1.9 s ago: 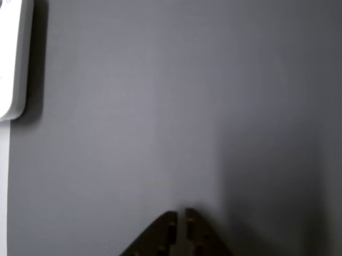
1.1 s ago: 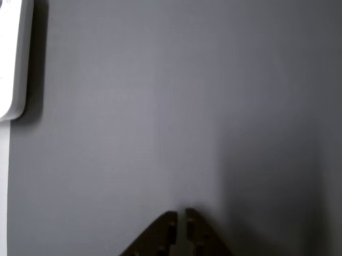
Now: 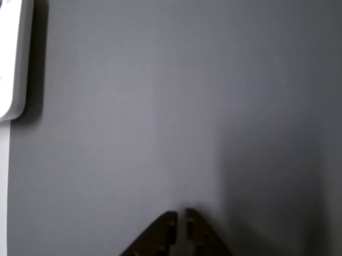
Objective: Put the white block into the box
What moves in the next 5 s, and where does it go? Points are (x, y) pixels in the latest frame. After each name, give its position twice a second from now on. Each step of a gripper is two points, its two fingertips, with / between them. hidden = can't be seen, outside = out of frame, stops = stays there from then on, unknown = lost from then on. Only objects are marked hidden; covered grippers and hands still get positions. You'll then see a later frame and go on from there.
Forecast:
white block: hidden hidden (232, 1) (208, 24) (183, 71) (169, 124) (160, 169) (159, 204) (160, 187) (159, 169) (169, 161)

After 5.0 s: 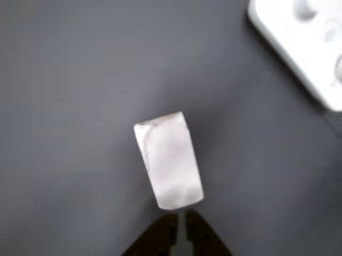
white block: (169, 161) (153, 180) (137, 188) (160, 190) (168, 193) (164, 187) (156, 175) (127, 166) (119, 178) (123, 189) (129, 199)
black gripper: (174, 213)/(189, 210) (166, 212)/(190, 210) (169, 212)/(190, 210) (163, 211)/(189, 210) (155, 210)/(189, 209) (125, 210)/(190, 209) (80, 212)/(190, 209) (62, 214)/(189, 209) (59, 215)/(189, 209) (71, 212)/(189, 208) (87, 207)/(189, 208)

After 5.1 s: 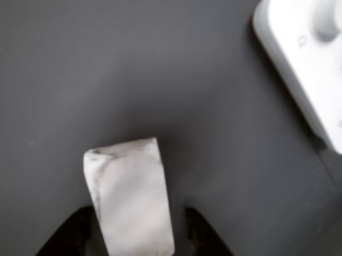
white block: (130, 201) (131, 203) (154, 207) (159, 206) (161, 206) stops
black gripper: (90, 206)/(189, 208) (99, 205)/(189, 208) (119, 205)/(190, 208) (125, 206)/(191, 208) (128, 206)/(192, 209) stops

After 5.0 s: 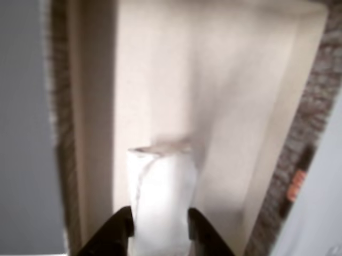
white block: (161, 204) (161, 204) (158, 203) (152, 196) (144, 183) (158, 176) (245, 195) hidden hidden hidden hidden
black gripper: (128, 206)/(191, 209) (128, 206)/(191, 209) (122, 207)/(190, 209) (110, 208)/(190, 209) (88, 210)/(189, 209) (104, 210)/(189, 209) (174, 213)/(190, 210) stops

